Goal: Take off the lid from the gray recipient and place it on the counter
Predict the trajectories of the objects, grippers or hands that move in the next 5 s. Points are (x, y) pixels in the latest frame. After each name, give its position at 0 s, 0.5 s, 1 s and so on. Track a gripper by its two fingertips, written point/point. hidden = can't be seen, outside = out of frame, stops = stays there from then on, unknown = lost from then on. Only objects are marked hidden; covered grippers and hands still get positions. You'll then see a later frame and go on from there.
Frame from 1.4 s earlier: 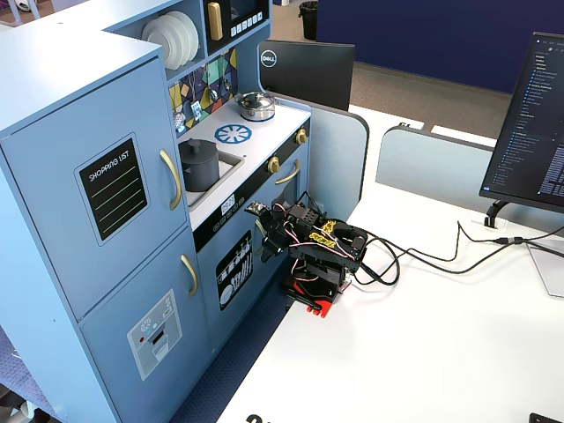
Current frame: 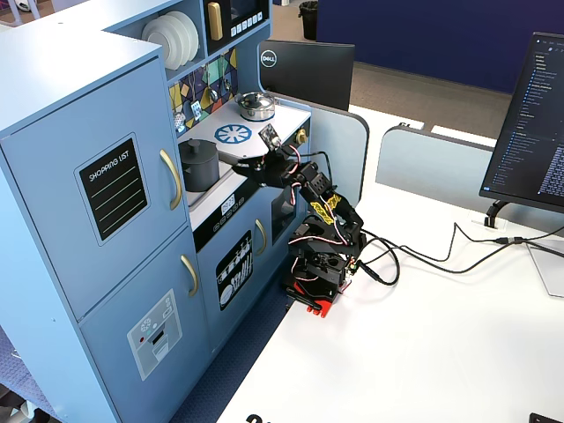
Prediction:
gray pot lid: (196, 151) (196, 151) (196, 151) (196, 151) (201, 148) (222, 137) (242, 126) (249, 137) (251, 144) stops
black robot gripper: (232, 168)/(238, 161) (208, 157)/(208, 149) (191, 151)/(189, 141) (184, 152)/(189, 142) (189, 150)/(193, 142) (213, 138)/(216, 131) (236, 126)/(240, 121) (242, 137)/(246, 131) (243, 144)/(247, 138) (235, 143)/(247, 136) (236, 140)/(248, 135)

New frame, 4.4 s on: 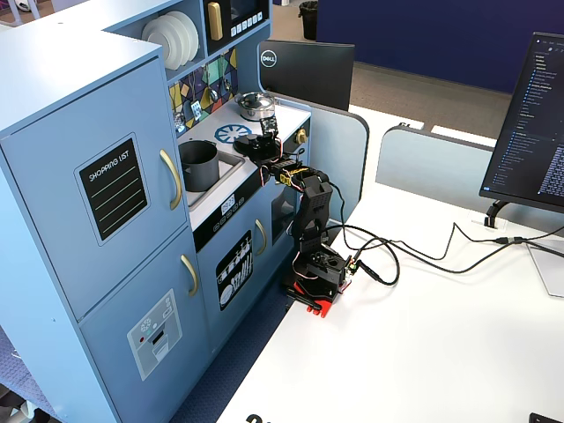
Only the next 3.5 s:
black robot gripper: (235, 143)/(247, 137) (234, 142)/(247, 136) (240, 131)/(253, 131) (241, 194)/(245, 190) (253, 244)/(253, 240) (261, 256)/(260, 252) (266, 258)/(264, 256) (266, 258)/(264, 256)

